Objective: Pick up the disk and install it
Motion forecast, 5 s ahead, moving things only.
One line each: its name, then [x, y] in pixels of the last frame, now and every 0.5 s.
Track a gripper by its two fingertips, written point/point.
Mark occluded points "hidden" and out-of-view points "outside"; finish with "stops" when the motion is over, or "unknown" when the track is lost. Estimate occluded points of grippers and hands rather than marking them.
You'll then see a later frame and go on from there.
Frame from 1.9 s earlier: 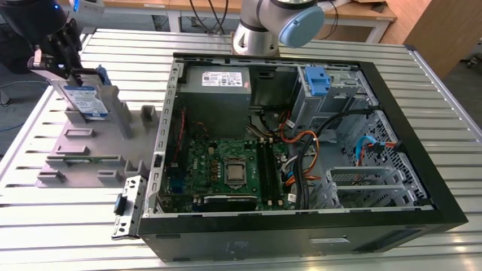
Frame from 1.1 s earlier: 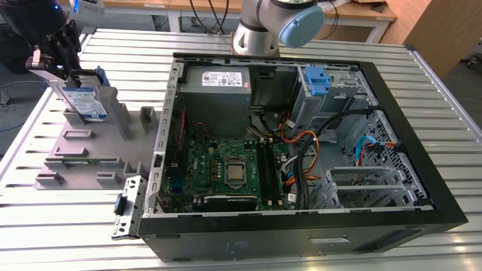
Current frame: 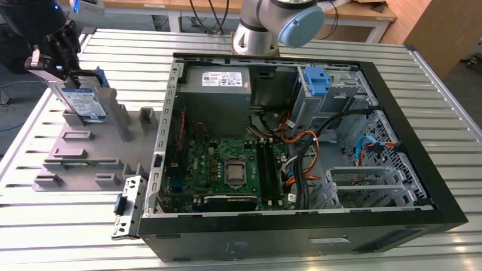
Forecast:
gripper: [79, 82]/[75, 91] [79, 83]/[74, 92] [79, 83]/[74, 92] [78, 82]/[74, 91] [77, 81]/[73, 90] [77, 80]/[72, 89] [77, 80]/[72, 89] [77, 80]/[72, 89] [76, 78]/[71, 87] [74, 75]/[69, 84] [74, 74]/[69, 83]

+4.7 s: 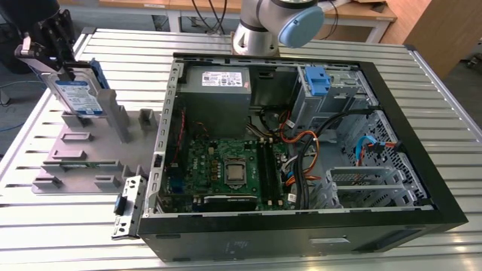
hard disk in blue caddy: [81, 93] [81, 93] [80, 92] [80, 92] [79, 91] [77, 86] [73, 78] [69, 72] [68, 70] [67, 67] [64, 62]
gripper: [74, 74]/[69, 83] [74, 74]/[69, 83] [73, 74]/[69, 83] [73, 74]/[68, 83] [72, 72]/[67, 81] [69, 67]/[64, 76] [64, 59]/[59, 68] [60, 52]/[55, 61] [60, 51]/[55, 60] [59, 49]/[53, 58] [55, 42]/[49, 52]

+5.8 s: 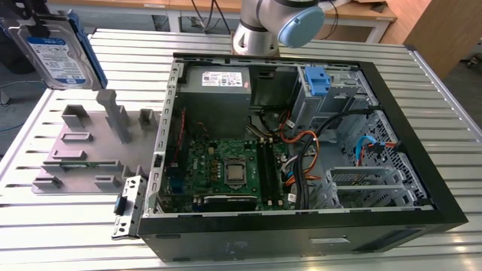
hard disk in blue caddy: [59, 52] [57, 49] [56, 46] [53, 40] [48, 33] [44, 26] [43, 24] [42, 23] [41, 22] [39, 18] [37, 15]
gripper: [49, 32]/[42, 41] [46, 26]/[39, 35] [45, 25]/[39, 34] [42, 20]/[35, 29] [37, 12]/[30, 21] [31, 2]/[24, 10] outside/[21, 6] outside/[20, 5] outside/[20, 5] outside/[19, 3] outside

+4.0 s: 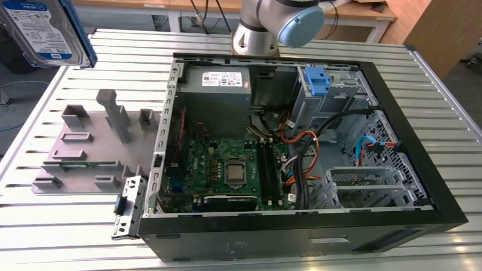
hard disk in blue caddy: [41, 22] [39, 18] [37, 15] [35, 11] [34, 9] [33, 7] [33, 6] stops
gripper: outside/[20, 5] outside/[19, 3] outside outside outside outside outside outside outside stops

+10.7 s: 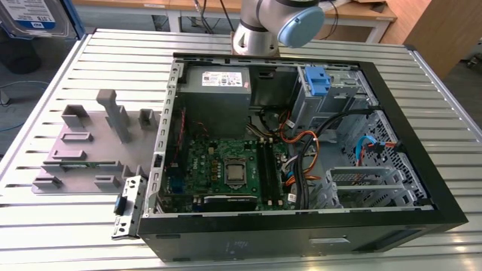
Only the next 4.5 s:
hard disk in blue caddy: [31, 10] [30, 9] [29, 8] [28, 7] [27, 6] [27, 6] [26, 5] stops

